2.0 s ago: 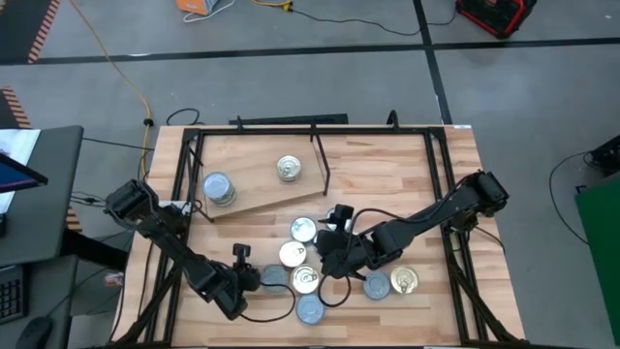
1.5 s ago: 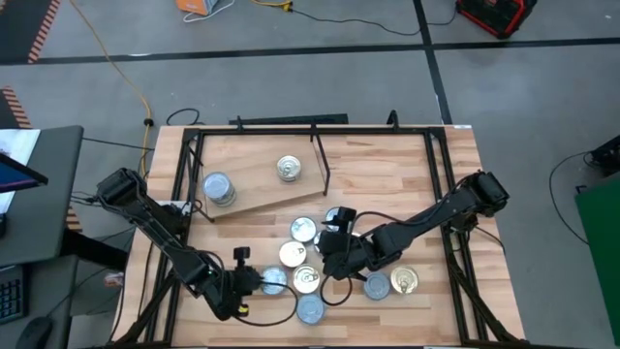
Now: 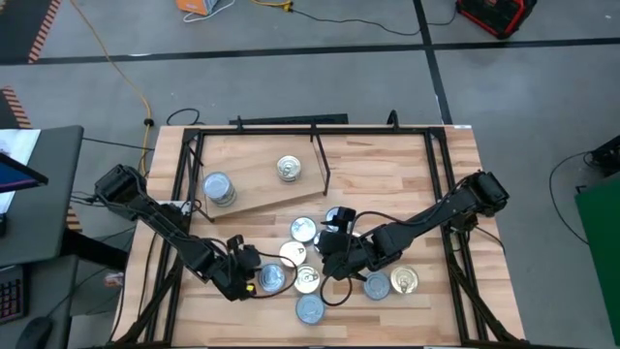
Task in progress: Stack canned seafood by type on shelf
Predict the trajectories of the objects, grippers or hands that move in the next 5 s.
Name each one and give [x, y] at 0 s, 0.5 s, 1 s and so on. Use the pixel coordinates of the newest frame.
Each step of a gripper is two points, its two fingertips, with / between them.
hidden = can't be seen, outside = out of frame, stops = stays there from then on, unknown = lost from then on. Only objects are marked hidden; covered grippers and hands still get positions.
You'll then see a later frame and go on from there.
red-label can with silver lid: [271, 277] [269, 254] [272, 240] [272, 239] [275, 238] [275, 238] [276, 236] [276, 235] [276, 234] [271, 241] [269, 238]
robot's left gripper: [256, 266]/[257, 269] [253, 266]/[253, 266] [260, 259]/[260, 259] [263, 248]/[263, 256] [265, 245]/[265, 251] [263, 253]/[263, 253] [267, 256]/[267, 258] [271, 242]/[269, 251] [270, 240]/[268, 246] [266, 251]/[266, 251] [265, 254]/[265, 254]
robot's right gripper: [316, 244]/[322, 223] [310, 250]/[315, 228] [306, 255]/[310, 233] stops

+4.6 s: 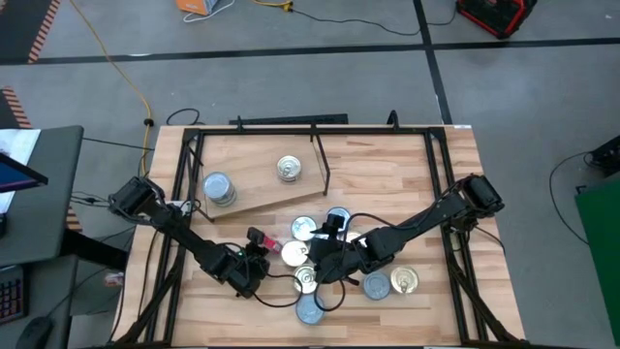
red-label can with silver lid: [269, 242] [269, 238] [268, 235] hidden hidden hidden [264, 220] [261, 191] [258, 184] stops
robot's left gripper: [267, 250]/[267, 250] [263, 258]/[263, 258] [266, 254]/[265, 261] [276, 229]/[272, 245] [271, 226]/[265, 240] [270, 228]/[266, 235] [266, 213]/[265, 220] [261, 181]/[262, 186] [257, 177]/[260, 182] [251, 153]/[256, 166] [266, 191]/[265, 207]
robot's right gripper: [306, 254]/[311, 232] [304, 254]/[309, 233] [316, 248]/[321, 226] [332, 235]/[337, 213] [339, 226]/[346, 205] [338, 228]/[345, 207] [335, 228]/[341, 207] [334, 228]/[339, 207] stops

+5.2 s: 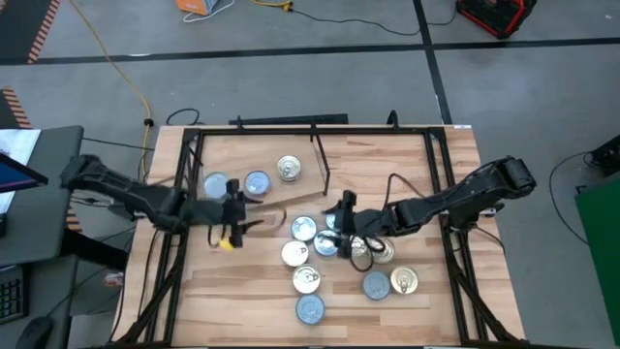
blue-label can with gold lid: [306, 279] [306, 279] [306, 279] [306, 279] [306, 279] [308, 279] [315, 281] [324, 281] [322, 279] stops
can with pale pull-tab lid: [353, 244] hidden [353, 244] [353, 244] [353, 244] [353, 244] [356, 240] [361, 232] stops
robot's left gripper: [263, 204]/[264, 220] [274, 235]/[275, 251] [288, 263]/[287, 278] [288, 253]/[288, 267] [287, 250]/[288, 264] [286, 250]/[288, 264] [286, 249]/[288, 264] [286, 252]/[288, 267] [292, 265]/[291, 281] [310, 269]/[304, 284] [317, 263]/[306, 284]
robot's right gripper: [319, 236]/[322, 214] [322, 260]/[324, 237] [314, 285]/[316, 262] [317, 280]/[320, 258] [317, 279]/[320, 258] [322, 277]/[325, 257] [332, 274]/[335, 254] [333, 271]/[337, 251] [335, 277]/[339, 255] [340, 291]/[344, 269] [352, 295]/[358, 274]

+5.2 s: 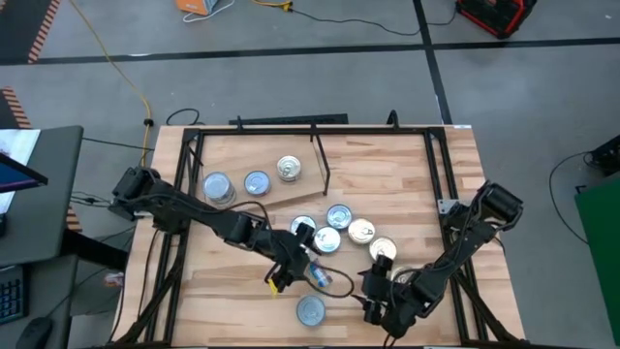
blue-label can with gold lid: [319, 274] hidden hidden hidden [301, 224] [294, 188] [289, 161] [290, 160] [290, 164] stops
robot's left gripper: [320, 257]/[308, 279] [328, 266]/[315, 286] [328, 272]/[313, 288] [323, 270]/[312, 280] [314, 243]/[308, 253] [287, 170]/[287, 181] [286, 150]/[286, 161] [289, 152]/[287, 163] [290, 160]/[287, 170] [289, 155]/[285, 165] [289, 158]/[285, 171]
robot's right gripper: [352, 294]/[357, 273] [362, 277]/[368, 256] [361, 276]/[368, 255] [360, 277]/[367, 256] [360, 279]/[366, 258] [354, 274]/[361, 253] stops

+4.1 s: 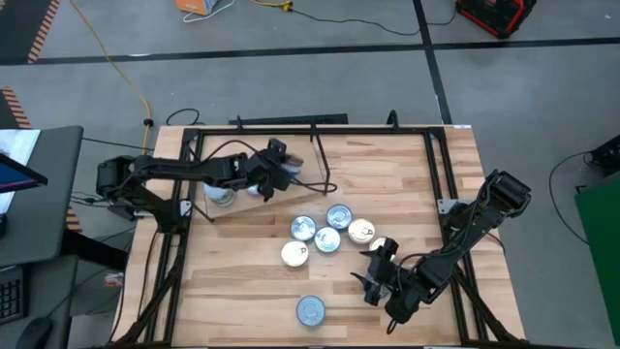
robot's left gripper: [290, 158]/[287, 169] [289, 155]/[285, 165] [290, 159]/[284, 173] [285, 158]/[281, 176] [289, 159]/[285, 176] [287, 168]/[286, 187] [283, 238]/[278, 256] [285, 254]/[286, 274] [287, 252]/[288, 271] [289, 243]/[290, 260] [288, 248]/[287, 265]
robot's right gripper: [352, 273]/[360, 252] [352, 273]/[360, 252] [352, 273]/[360, 252] [352, 273]/[360, 252] [352, 273]/[360, 252] [352, 272]/[360, 252] [340, 271]/[346, 250] [324, 267]/[327, 245] stops

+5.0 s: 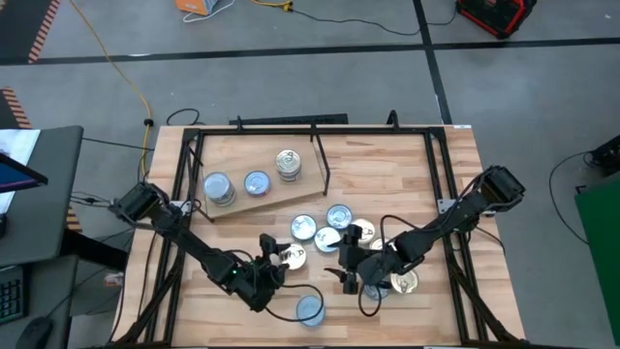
blue-label can with gold lid: [293, 257] [290, 259] [287, 262] [284, 265] [282, 266] [281, 267] [279, 274] [278, 279] [280, 276] [283, 269] [284, 269]
robot's left gripper: [288, 248]/[287, 265] [286, 252]/[285, 269] [284, 257]/[283, 274] [280, 258]/[278, 275] [279, 264]/[275, 280] [277, 264]/[273, 280] [274, 265]/[270, 281] [271, 264]/[269, 282] [261, 269]/[263, 290] [267, 273]/[271, 294] [271, 269]/[277, 290]
robot's right gripper: [325, 269]/[328, 246] [325, 269]/[328, 246] [325, 269]/[328, 246] [325, 269]/[328, 246] [325, 269]/[328, 246] [325, 268]/[328, 246] [310, 273]/[311, 251] [299, 273]/[296, 252] [301, 261]/[300, 240] [306, 260]/[305, 241] [306, 268]/[304, 249]

